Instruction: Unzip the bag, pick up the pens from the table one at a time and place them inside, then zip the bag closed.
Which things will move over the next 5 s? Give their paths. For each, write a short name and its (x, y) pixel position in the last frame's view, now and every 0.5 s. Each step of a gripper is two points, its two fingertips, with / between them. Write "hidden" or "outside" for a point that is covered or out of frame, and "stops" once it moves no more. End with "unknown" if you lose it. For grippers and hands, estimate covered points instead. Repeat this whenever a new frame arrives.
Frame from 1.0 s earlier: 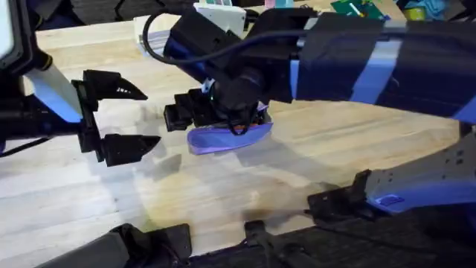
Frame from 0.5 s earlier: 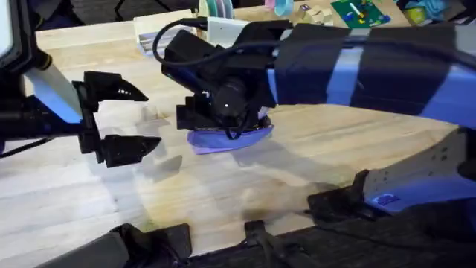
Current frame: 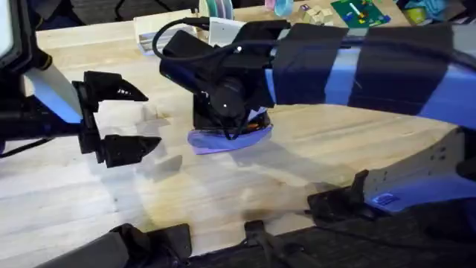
robot's left gripper: (146, 97)/(160, 133) (146, 97)/(160, 133) (150, 97)/(163, 133) (180, 110)/(185, 141) (203, 114)/(204, 143) (205, 127)/(205, 127) (205, 125)/(205, 125) (207, 124)/(207, 124) (206, 127)/(206, 127) (206, 127)/(206, 127) (205, 112)/(206, 142)
robot's right gripper: (213, 125)/(213, 125) (215, 120)/(215, 120) (211, 111)/(211, 111) (211, 111)/(211, 111) (210, 111)/(211, 111) (219, 104)/(219, 104) (243, 95)/(243, 95) (274, 80)/(274, 80) (293, 97)/(293, 97) (278, 58)/(313, 58) (286, 55)/(324, 50)

